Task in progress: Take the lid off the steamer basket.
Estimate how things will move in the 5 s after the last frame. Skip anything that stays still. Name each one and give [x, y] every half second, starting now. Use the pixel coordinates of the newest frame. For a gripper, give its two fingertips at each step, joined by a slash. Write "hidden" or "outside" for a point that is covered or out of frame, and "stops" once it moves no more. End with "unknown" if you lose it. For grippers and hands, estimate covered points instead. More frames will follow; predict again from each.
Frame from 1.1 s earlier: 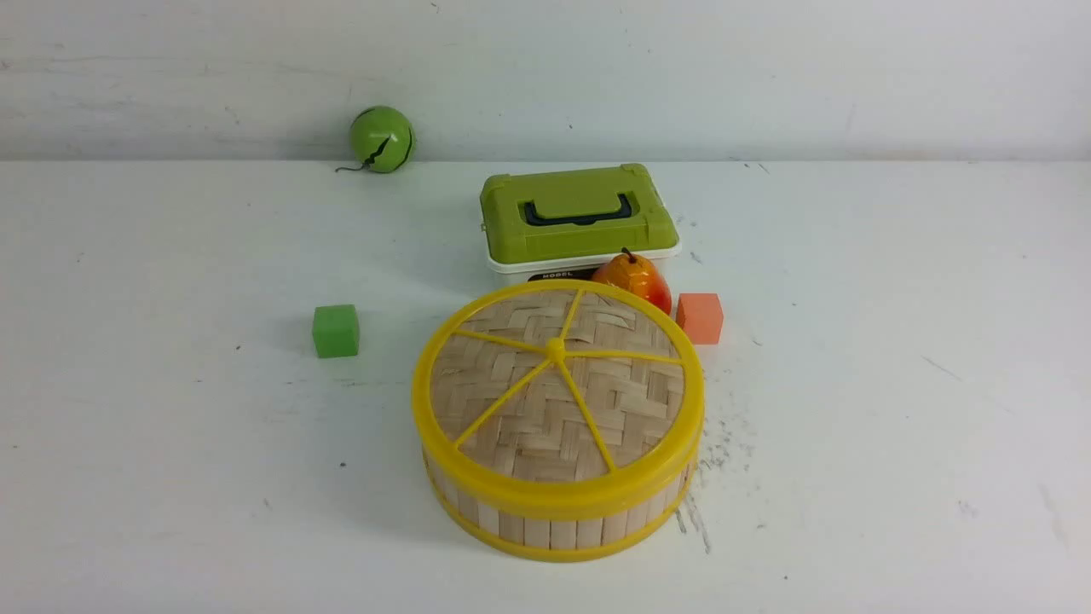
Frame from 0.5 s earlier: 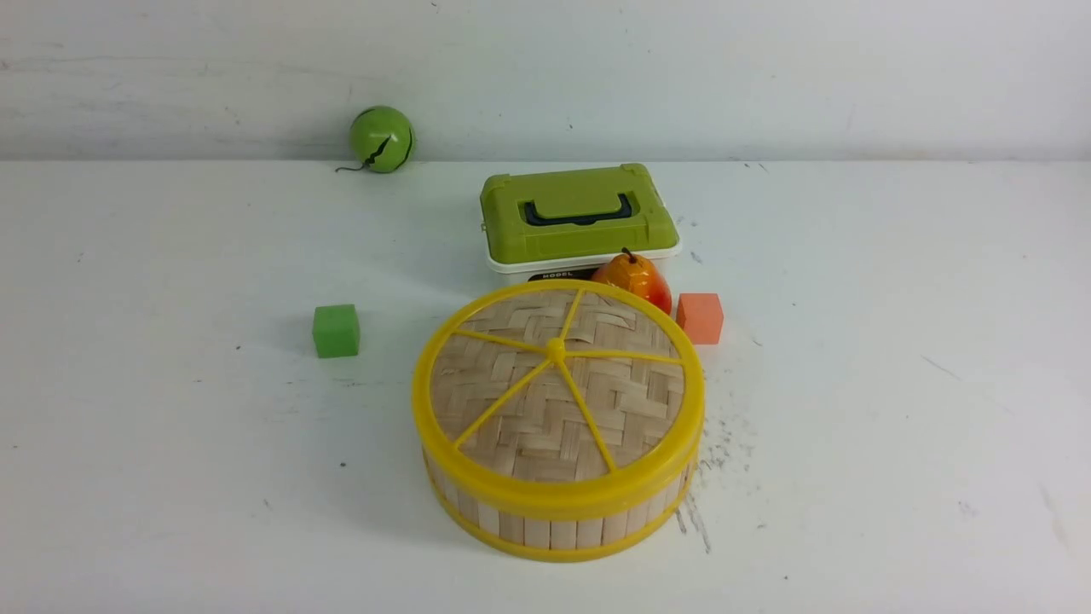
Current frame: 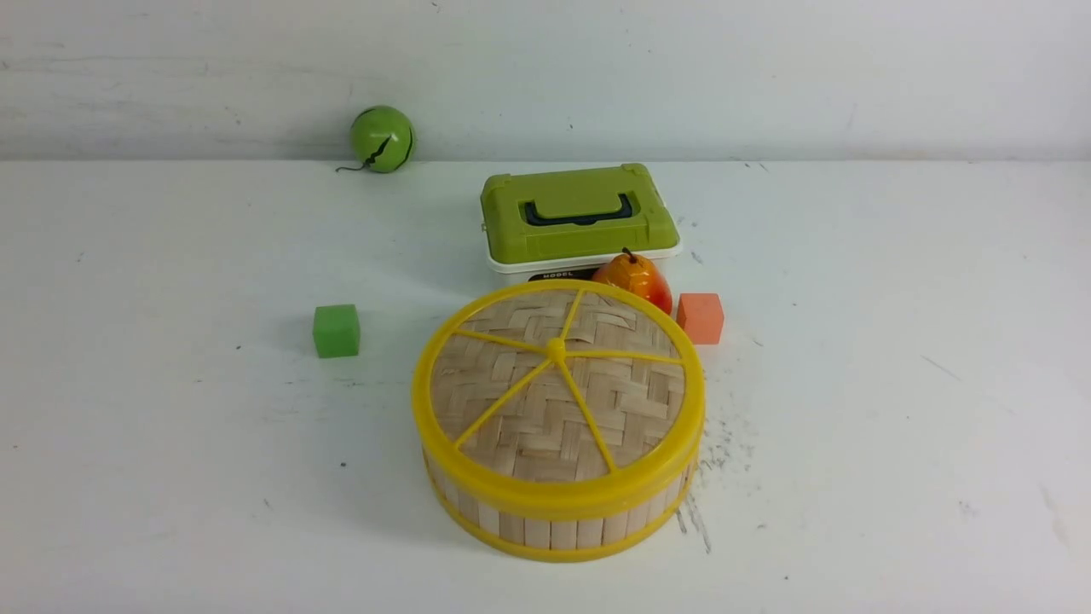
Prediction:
yellow-rimmed woven steamer lid: [559, 392] [559, 392] [559, 392] [559, 392] [559, 392] [559, 392] [572, 342] [695, 352] [914, 453] [878, 463] [873, 466]
robot's right gripper: outside outside outside [991, 329]/[992, 328] [620, 296]/[634, 281] [545, 368]/[585, 335] [550, 359]/[562, 349] [752, 226]/[767, 216] [912, 409]/[928, 405] [866, 427]/[893, 422] [1035, 272]/[1049, 269]

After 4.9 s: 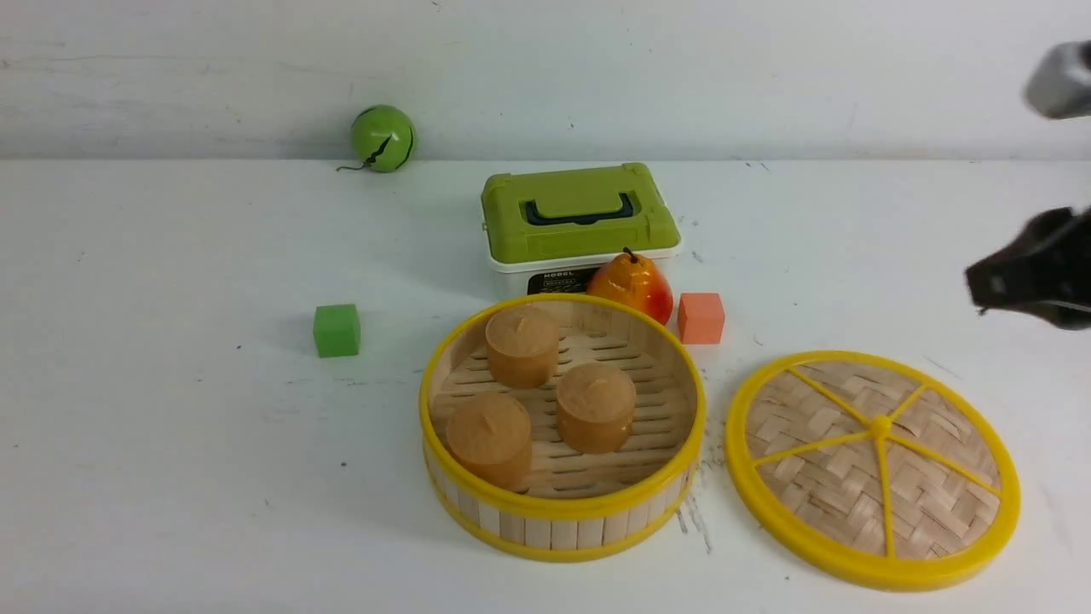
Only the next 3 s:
robot's right gripper: [969, 281]/[1002, 274] outside outside outside outside stops

